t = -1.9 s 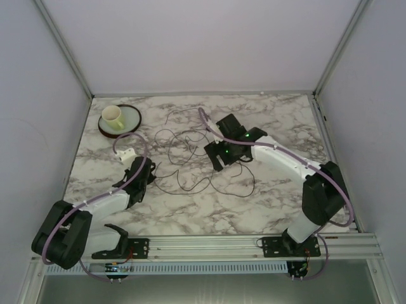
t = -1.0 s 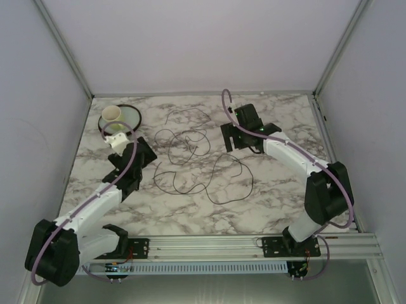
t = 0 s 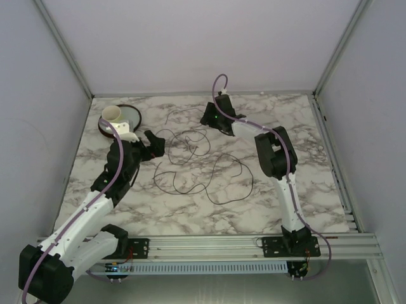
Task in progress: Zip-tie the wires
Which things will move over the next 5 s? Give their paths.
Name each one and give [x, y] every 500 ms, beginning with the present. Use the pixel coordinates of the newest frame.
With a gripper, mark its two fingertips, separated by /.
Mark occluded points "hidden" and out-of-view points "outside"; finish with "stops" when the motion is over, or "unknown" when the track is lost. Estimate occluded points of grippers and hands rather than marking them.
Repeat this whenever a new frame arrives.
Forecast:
thin purple wire: [184, 129] [188, 120] [204, 111] [209, 108] [214, 105] [219, 95] [222, 81] [227, 79] [181, 88] [132, 98] [141, 125]
dark brown wire: [190, 146] [190, 146] [190, 146] [190, 146] [191, 146] [191, 146] [198, 148] [215, 152] [211, 152] [206, 151] [206, 151]
robot's left gripper: [143, 142]/[164, 139] [147, 129]/[167, 125] [161, 106]/[182, 112] [189, 94]/[206, 102] [209, 100]/[211, 101] [206, 72]/[207, 73] [188, 49]/[189, 49] [163, 56]/[164, 56] [112, 79]/[112, 79] [96, 91]/[97, 91] [121, 110]/[121, 110]
robot's right gripper: [202, 121]/[211, 124] [210, 104]/[210, 104] [222, 82]/[223, 82] [224, 82]/[225, 82] [226, 85]/[227, 85] [241, 62]/[242, 61] [267, 44]/[268, 43] [302, 55]/[303, 55] [315, 86]/[316, 86] [328, 106]/[328, 106] [283, 133]/[289, 132]

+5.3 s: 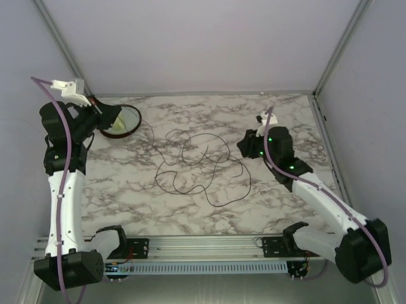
thin purple wire: [155, 138] [155, 138] [155, 138] [156, 135] [173, 132] [201, 153] [215, 172] [216, 175] stops
robot's left gripper: [120, 107]/[120, 107] [119, 105]/[119, 105] [120, 105]/[120, 105] [120, 106]/[120, 106] [122, 111]/[122, 111] [148, 141]/[149, 141] [157, 162]/[157, 162] [153, 171]/[154, 170] [144, 167]/[158, 164] [179, 133]/[193, 134] [201, 138]/[213, 140]
robot's right gripper: [237, 144]/[245, 142] [187, 127]/[197, 127] [165, 142]/[174, 140] [173, 142]/[174, 142] [210, 101]/[211, 101] [292, 140]/[293, 140] [296, 158]/[297, 158] [291, 162]/[299, 163] [274, 141]/[286, 143] [248, 140]/[260, 141] [247, 137]/[260, 138]

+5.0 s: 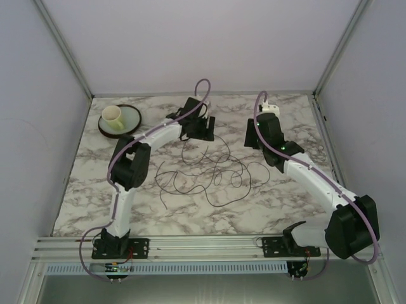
dark brown wire: [206, 151] [206, 151] [206, 151] [207, 143] [211, 131] [213, 132] [214, 131] [214, 131] [217, 121] [222, 119] [219, 113]
robot's left gripper: [201, 138]/[214, 140] [204, 147]/[211, 149] [207, 150]/[209, 151] [208, 144]/[208, 144] [210, 94]/[210, 94] [212, 98]/[212, 98] [208, 98]/[216, 99] [210, 111]/[213, 111] [216, 87]/[216, 87] [221, 85]/[221, 85] [206, 72]/[207, 72]
robot's right gripper: [247, 137]/[260, 138] [248, 138]/[261, 138] [250, 140]/[263, 141] [244, 139]/[257, 139] [214, 134]/[225, 130] [198, 120]/[206, 115] [201, 116]/[201, 116] [201, 117]/[202, 116] [209, 125]/[223, 116] [205, 133]/[218, 121] [220, 130]/[220, 129]

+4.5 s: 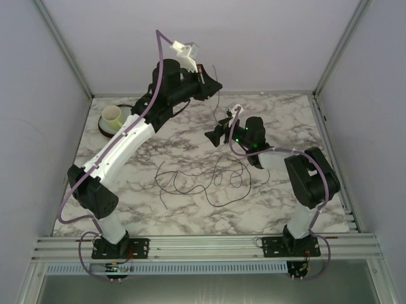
dark brown wire: [222, 119] [219, 113] [211, 117] [214, 159] [215, 173] [213, 178] stops
robot's left gripper: [221, 85]/[222, 85] [203, 70]/[204, 70] [163, 85]/[163, 85] [163, 146]/[163, 146] [159, 163]/[159, 163] [156, 168]/[156, 168] [154, 173]/[156, 172] [138, 169]/[153, 159] [150, 129]/[171, 129] [167, 118]/[186, 126] [173, 119]/[190, 128]
robot's right gripper: [205, 133]/[218, 122] [221, 129]/[222, 129] [245, 126]/[246, 126] [253, 160]/[254, 160] [254, 180]/[256, 180] [253, 182]/[259, 181] [253, 159]/[269, 158] [264, 150]/[287, 153] [267, 149]/[288, 157] [259, 154]/[279, 163] [256, 152]/[272, 163]

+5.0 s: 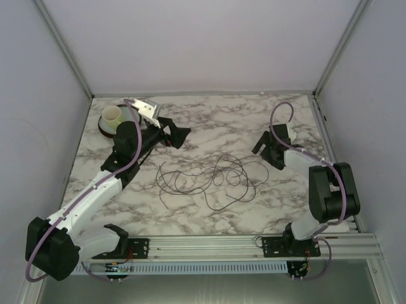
thin white wire: [262, 148] [262, 148] [262, 148] [262, 148] [262, 148] [262, 148] [259, 141] [254, 127] [246, 104] [243, 96] [245, 94]
robot's left gripper: [173, 120]/[190, 128] [175, 116]/[189, 124] [178, 111]/[190, 116] [184, 100]/[198, 105] [185, 99]/[202, 105] [185, 99]/[202, 105] [187, 97]/[204, 103] [200, 71]/[209, 75] [219, 107]/[227, 115] [225, 112]/[234, 120] [241, 118]/[251, 127]
robot's right gripper: [256, 152]/[272, 163] [262, 153]/[268, 157] [263, 141]/[263, 141] [259, 144]/[267, 148] [258, 158]/[268, 164] [262, 151]/[264, 153] [265, 142]/[265, 142] [262, 101]/[263, 101] [265, 75]/[265, 75] [268, 66]/[269, 66] [270, 64]/[271, 64]

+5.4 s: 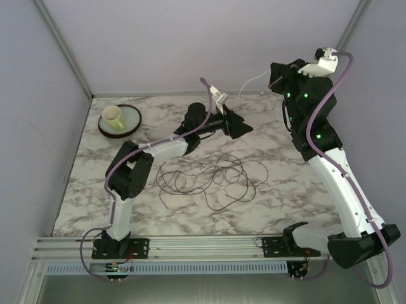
thin white wire: [246, 94] [247, 94] [248, 99] [248, 99] [245, 100] [250, 101] [259, 109] [261, 130] [224, 153] [192, 168] [187, 174]
robot's left gripper: [245, 120]/[253, 128] [249, 127]/[252, 130] [246, 133]/[247, 133] [232, 126]/[240, 140] [235, 125]/[242, 144] [242, 137]/[243, 137] [238, 139]/[238, 140] [239, 149]/[239, 149] [193, 155]/[193, 155] [160, 162]/[160, 162] [154, 175]/[154, 174]
robot's right gripper: [272, 63]/[273, 64] [275, 63]/[275, 63] [276, 70]/[276, 70] [275, 72]/[275, 72] [268, 71]/[269, 71] [269, 71]/[269, 71] [298, 91]/[298, 91] [298, 120]/[298, 120] [255, 159]/[256, 159] [223, 174]/[223, 174] [218, 175]/[218, 175]

